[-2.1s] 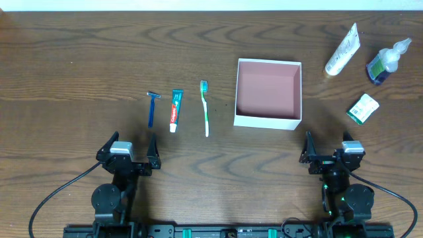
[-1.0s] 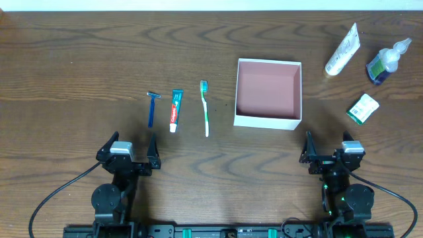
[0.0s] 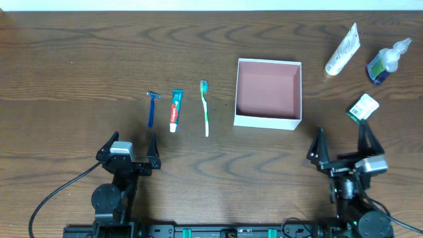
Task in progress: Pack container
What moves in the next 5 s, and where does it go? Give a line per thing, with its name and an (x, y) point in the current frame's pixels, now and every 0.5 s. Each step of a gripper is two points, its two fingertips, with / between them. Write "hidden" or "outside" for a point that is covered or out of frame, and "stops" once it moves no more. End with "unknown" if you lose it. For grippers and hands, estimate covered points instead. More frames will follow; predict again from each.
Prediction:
white lotion tube: (342, 52) (342, 52) (342, 52) (342, 51) (341, 51) (333, 39) (299, 31) (264, 50) (257, 56) (249, 61) (249, 62)
robot's right gripper: (320, 126)/(361, 119) (342, 33)/(388, 29) (352, 13)/(389, 13) (342, 32)/(370, 31) (350, 38)/(350, 38) (349, 26)/(349, 26) (293, 11)/(293, 11) (264, 43)/(264, 43) (254, 44)/(254, 44) (249, 49)/(250, 48) (245, 48)/(253, 45)

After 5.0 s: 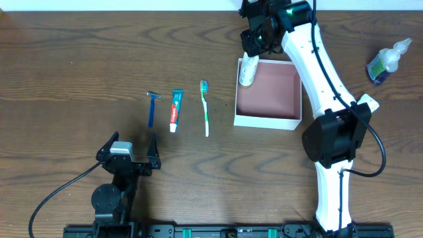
clear pump bottle with blue liquid: (386, 63) (386, 63) (386, 63) (386, 63) (386, 63) (386, 63) (386, 63) (383, 61) (367, 53) (351, 46) (327, 46)
robot's right gripper: (245, 48)/(253, 45) (256, 11)/(282, 1) (404, 7)/outside (406, 28)/outside (395, 39)/(415, 63) (391, 37)/(410, 61) (391, 41)/(403, 57) (394, 42)/(401, 52) (392, 44)/(396, 51) (389, 12)/(397, 19) (321, 19)/(330, 23)

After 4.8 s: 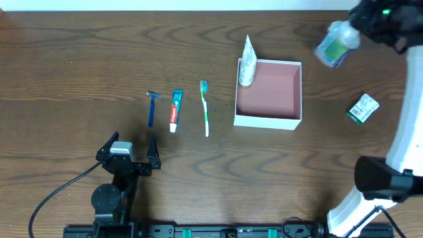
clear pump bottle with blue liquid: (341, 41) (306, 53) (284, 62) (284, 63) (277, 67) (274, 71) (271, 70) stops
robot's right gripper: (345, 14)/(354, 20) (294, 28)/(303, 32) (284, 38)/(292, 40) (279, 42)/(288, 43) (274, 47)/(282, 47) (271, 52)/(278, 53) (267, 51)/(279, 52) (271, 30)/(296, 33) (371, 50)/(401, 76) (363, 81)/(388, 103) (356, 99)/(380, 119)

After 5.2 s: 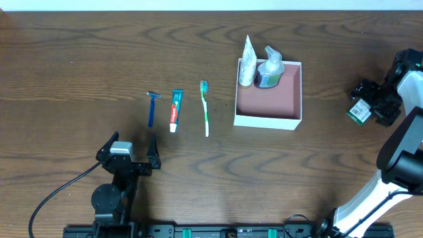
green and white soap box: (363, 108) (363, 109) (364, 109) (365, 108) (348, 87) (308, 83) (272, 96) (245, 104) stops
robot's left gripper: (119, 133)/(153, 135) (119, 133)/(153, 135) (119, 133)/(153, 135) (119, 133)/(153, 135) (119, 133)/(153, 135) (119, 133)/(153, 135) (119, 133)/(153, 135) (119, 133)/(153, 135) (119, 133)/(153, 135) (124, 130)/(159, 135) (134, 103)/(169, 115)
robot's right gripper: (353, 101)/(377, 120) (353, 102)/(373, 119) (353, 108)/(369, 121) (356, 109)/(368, 119) (349, 78)/(364, 88) (300, 72)/(316, 77) (285, 86)/(297, 89) (316, 65)/(345, 81) (358, 69)/(380, 93) (349, 85)/(369, 109) (349, 86)/(369, 110)

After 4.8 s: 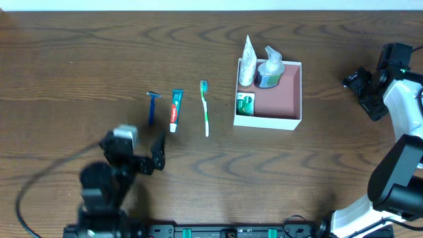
blue razor: (152, 108) (152, 108) (152, 108) (152, 108) (152, 108) (152, 108) (153, 108) (159, 78) (180, 62) (220, 80) (260, 97)
robot's left gripper: (130, 128)/(163, 134) (159, 85)/(189, 100) (170, 99)/(199, 111) (128, 96)/(159, 92) (137, 114)/(166, 111) (141, 115)/(165, 112) (152, 114)/(154, 113) (151, 102)/(152, 102) (213, 52)/(214, 53) (281, 83)/(282, 84) (277, 93)/(279, 96)

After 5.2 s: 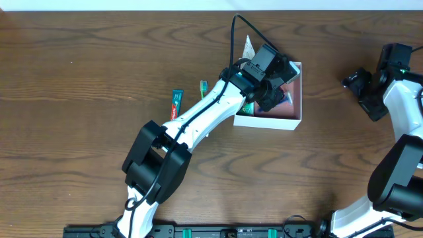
blue razor: (276, 104) (280, 110) stops
Colgate toothpaste tube: (175, 110) hidden hidden hidden (175, 110) (175, 110) (175, 110) (174, 110) (172, 87) (207, 90) (241, 94)
robot's left gripper: (274, 90)/(279, 97) (256, 82)/(276, 105) (163, 76)/(197, 85) (151, 104)/(181, 104) (157, 109)/(186, 109) (160, 116)/(188, 115) (168, 115)/(181, 115) (171, 115)/(178, 115) (172, 97)/(178, 96) (214, 58)/(222, 60) (260, 70)/(266, 74)

